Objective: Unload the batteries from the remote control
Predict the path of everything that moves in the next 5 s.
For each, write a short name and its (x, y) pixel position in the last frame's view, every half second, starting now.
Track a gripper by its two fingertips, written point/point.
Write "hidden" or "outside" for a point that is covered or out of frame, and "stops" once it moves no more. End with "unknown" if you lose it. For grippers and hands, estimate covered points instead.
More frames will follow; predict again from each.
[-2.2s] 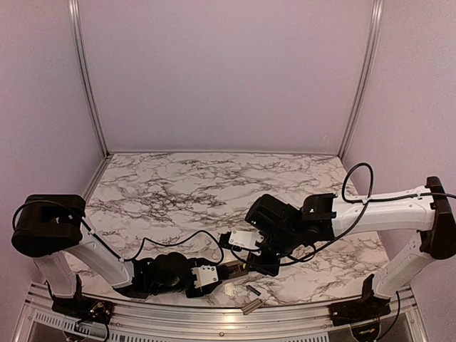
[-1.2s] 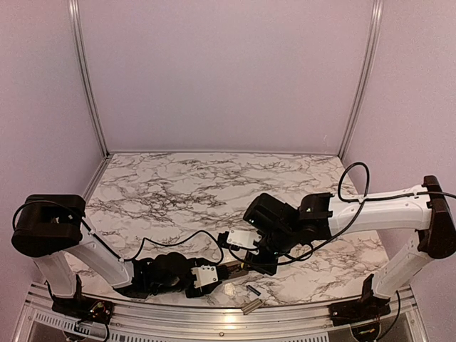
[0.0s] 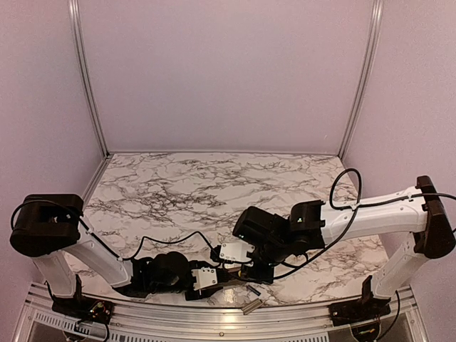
grey remote control: (225, 276) (225, 276) (225, 274) (225, 271) (224, 268) (223, 266) (223, 266) (223, 267) (222, 253) (205, 250) (189, 257)
yellow-handled screwdriver: (247, 271) (247, 271) (247, 274) hidden hidden hidden hidden (252, 265) (260, 252) (272, 255) (285, 262)
small dark battery: (233, 273) (233, 273) (232, 270) hidden hidden hidden hidden hidden (256, 274) (262, 273) (267, 271)
robot's left gripper: (219, 271)/(221, 288) (219, 271)/(221, 288) (217, 268)/(220, 285) (216, 266)/(220, 282) (215, 264)/(219, 280) (214, 263)/(218, 279) (213, 262)/(218, 278) (214, 261)/(219, 277) (211, 250)/(220, 264) (189, 252)/(204, 259) (178, 261)/(193, 265)
robot's right gripper: (242, 278)/(243, 274) (242, 277)/(243, 273) (242, 275)/(244, 271) (241, 276)/(243, 273) (241, 273)/(245, 270) (240, 272)/(244, 269) (241, 272)/(245, 269) (245, 265)/(249, 262) (256, 253)/(260, 250) (267, 250)/(271, 249) (284, 261)/(288, 260)

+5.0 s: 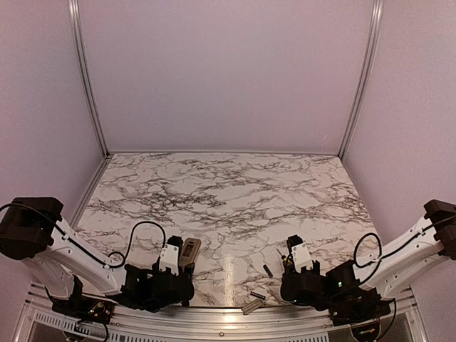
small dark battery: (268, 271) (272, 269) (277, 267) (274, 265) (266, 262) (260, 259) stops
robot's left gripper: (178, 261)/(193, 265) (173, 267)/(191, 271) (166, 266)/(193, 272) (166, 261)/(195, 268) (166, 260)/(195, 268) (159, 244)/(192, 252) (122, 201)/(154, 200) (90, 180)/(121, 176) (79, 191)/(105, 187) (78, 185)/(104, 179) (81, 190)/(106, 185)
robot's right gripper: (284, 262)/(288, 261) (285, 266)/(289, 265) (284, 267)/(287, 266) (281, 272)/(296, 270) (282, 274)/(296, 271) (276, 261)/(299, 255) (279, 220)/(307, 214) (278, 195)/(305, 189) (309, 186)/(336, 183) (323, 194)/(349, 193) (336, 187)/(362, 190)

